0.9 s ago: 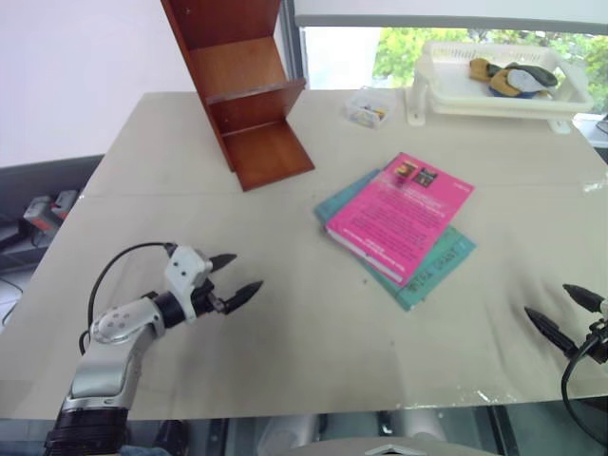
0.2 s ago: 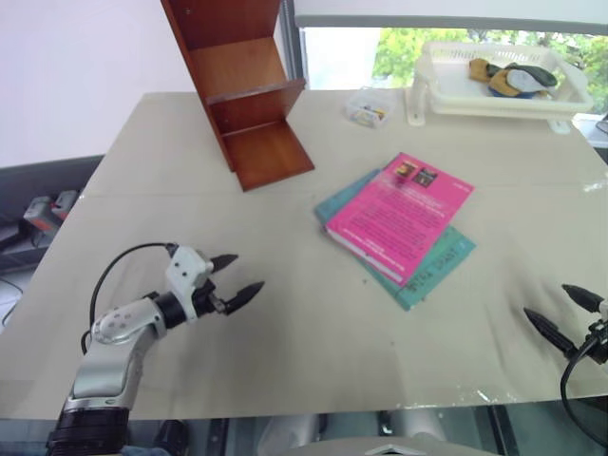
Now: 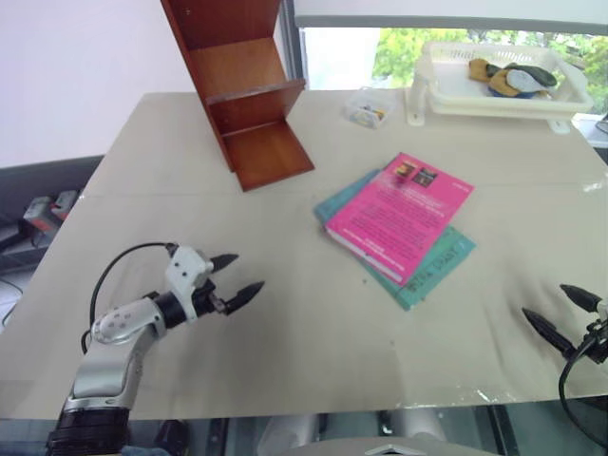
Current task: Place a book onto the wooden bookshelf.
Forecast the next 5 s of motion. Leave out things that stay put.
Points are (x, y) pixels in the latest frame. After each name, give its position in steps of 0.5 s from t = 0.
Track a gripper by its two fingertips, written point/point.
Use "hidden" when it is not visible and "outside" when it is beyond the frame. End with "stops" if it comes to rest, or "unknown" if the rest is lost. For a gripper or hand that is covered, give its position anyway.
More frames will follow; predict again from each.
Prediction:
pink book: (400, 218) (400, 218) (395, 216) (389, 215) (383, 214) (378, 213) (361, 213) (349, 209) stops
left gripper: (238, 256)/(265, 281) (238, 255)/(265, 280) (237, 224)/(259, 257) (226, 221)/(237, 262) (215, 226)/(226, 269) (206, 230)/(219, 274) (206, 222)/(219, 267) (206, 227)/(219, 272) (210, 224)/(224, 267) (219, 223)/(233, 264) (258, 222)/(275, 246)
right gripper: (522, 308)/(560, 285) (520, 308)/(558, 286) (510, 283)/(547, 261) (479, 228)/(515, 211) (457, 206)/(490, 186) (441, 189)/(471, 164) (416, 183)/(443, 156) (391, 181)/(415, 152) (390, 185)/(414, 155) (411, 187)/(437, 157) (493, 258)/(514, 213)

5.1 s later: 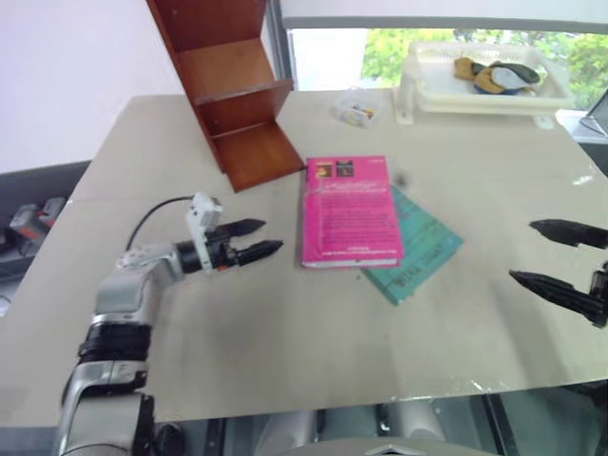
pink book: (351, 210) (364, 210) (365, 208) (360, 203) (450, 122) (448, 79) (397, 54) (358, 32) (319, 47) (280, 62) (272, 68)
left gripper: (266, 222)/(283, 242) (316, 214)/(325, 206) (340, 225)/(349, 219) (335, 218)/(339, 211) (397, 161)/(406, 160) (387, 99)/(398, 114) (346, 55)/(353, 73) (316, 25)/(322, 45) (282, 40)/(289, 63) (248, 56)/(256, 80) (240, 104)/(256, 138)
right gripper: (509, 272)/(529, 224) (510, 313)/(532, 256) (515, 313)/(540, 252) (516, 306)/(544, 247) (525, 278)/(554, 225) outside outside outside outside outside outside

